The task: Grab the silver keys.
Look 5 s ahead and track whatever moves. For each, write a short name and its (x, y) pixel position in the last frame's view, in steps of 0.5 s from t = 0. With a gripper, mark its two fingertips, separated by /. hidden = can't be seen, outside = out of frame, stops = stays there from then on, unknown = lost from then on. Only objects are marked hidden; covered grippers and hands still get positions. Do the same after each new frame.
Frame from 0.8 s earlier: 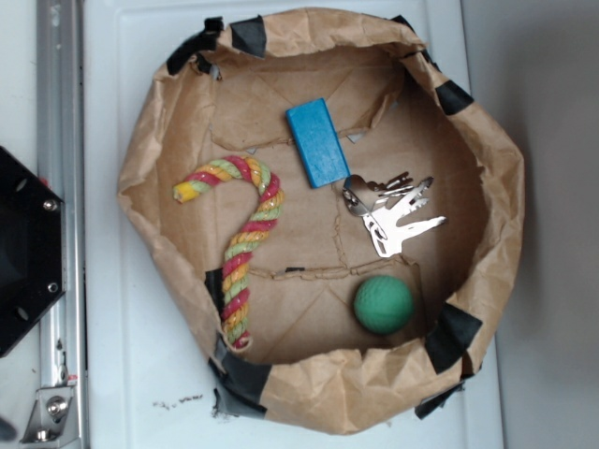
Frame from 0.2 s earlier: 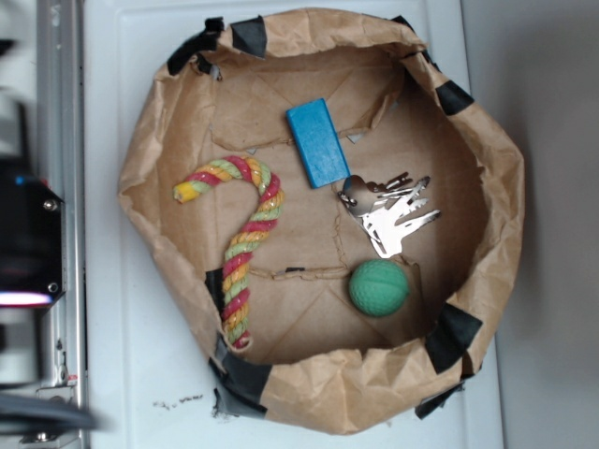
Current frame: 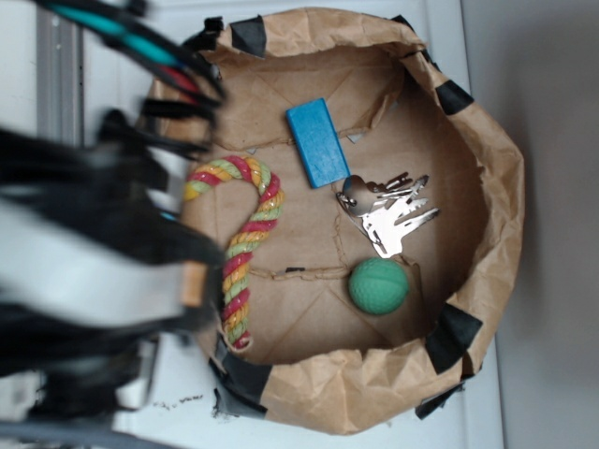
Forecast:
robot's right gripper: (170, 206)/(147, 338) (305, 179)/(233, 273) (356, 129)/(289, 220) (365, 129)/(303, 213) (365, 128)/(303, 213) (367, 129)/(304, 213) (378, 167)/(322, 238) (384, 174)/(328, 236) (366, 187)/(329, 226) (355, 193)/(339, 210) (356, 193)/(342, 210)

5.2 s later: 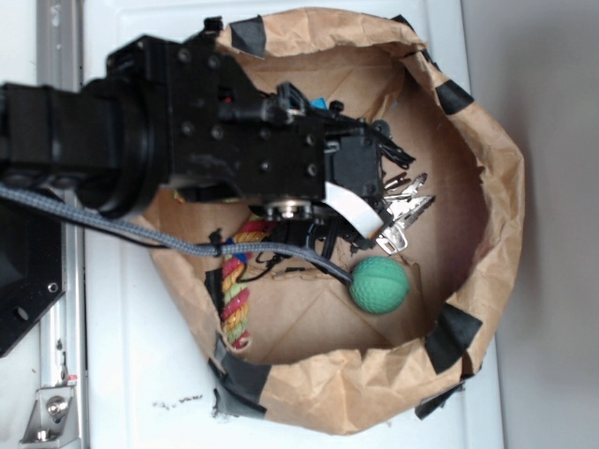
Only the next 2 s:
bunch of silver keys: (387, 209) (343, 210) (325, 142) hidden hidden
robot's right gripper: (356, 193)/(342, 210) (343, 195)/(327, 214) (317, 141)/(295, 162) (305, 160)/(283, 182) (272, 207)/(250, 225)

